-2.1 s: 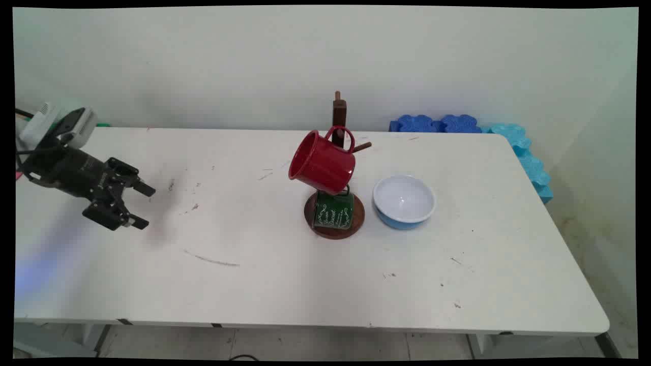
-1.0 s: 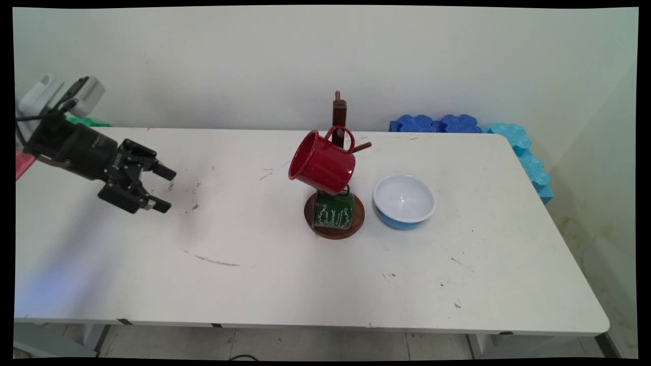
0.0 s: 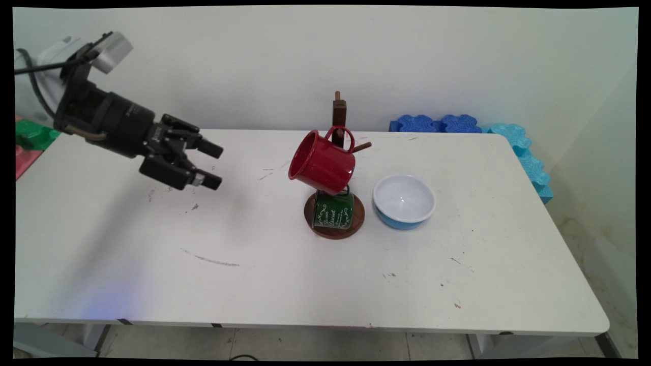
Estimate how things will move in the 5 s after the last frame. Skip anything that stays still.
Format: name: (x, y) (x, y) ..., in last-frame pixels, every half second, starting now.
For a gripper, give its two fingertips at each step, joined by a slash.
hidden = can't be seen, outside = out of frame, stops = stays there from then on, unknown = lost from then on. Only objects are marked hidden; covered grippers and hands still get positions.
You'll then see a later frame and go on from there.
black two-finger gripper: (221, 184)/(222, 153) (255, 178)/(251, 149) (287, 181)/(278, 154) (307, 184)/(295, 158) (321, 187)/(308, 161) (335, 190)/(321, 165) (335, 181)/(329, 169) (336, 177)/(333, 171) stops

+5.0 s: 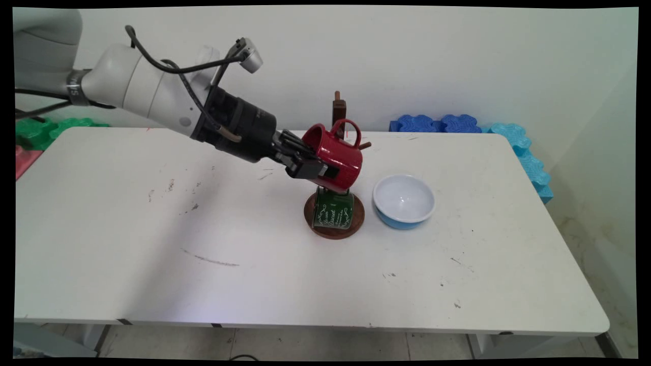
red mug: (331, 157) (329, 160) (328, 164) (319, 171) (296, 183) (269, 188) (252, 184) (239, 177) (240, 172) (245, 168) (253, 168)
black two-finger gripper: (339, 174)/(336, 169) (336, 178)/(333, 173) (333, 182)/(330, 177) (322, 189)/(320, 184) (296, 202)/(295, 197) (268, 207)/(268, 202) (251, 203)/(252, 198) (238, 196)/(239, 191) (239, 191)/(240, 186) (243, 186)/(244, 182) (250, 187)/(251, 182)

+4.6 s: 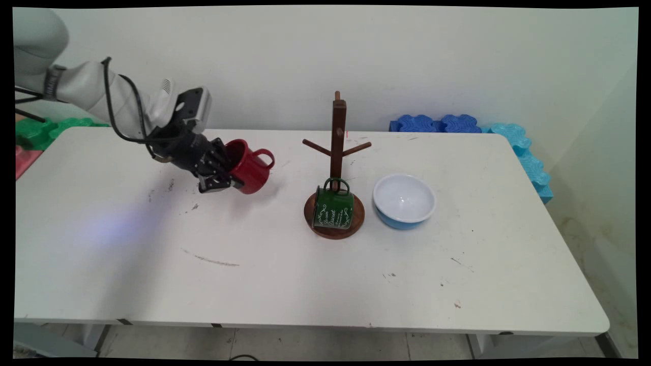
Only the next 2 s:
red mug: (246, 167) (255, 169) (260, 171) stops
black two-finger gripper: (244, 185)/(245, 181) (252, 187)/(253, 183) (256, 189)/(257, 185) stops

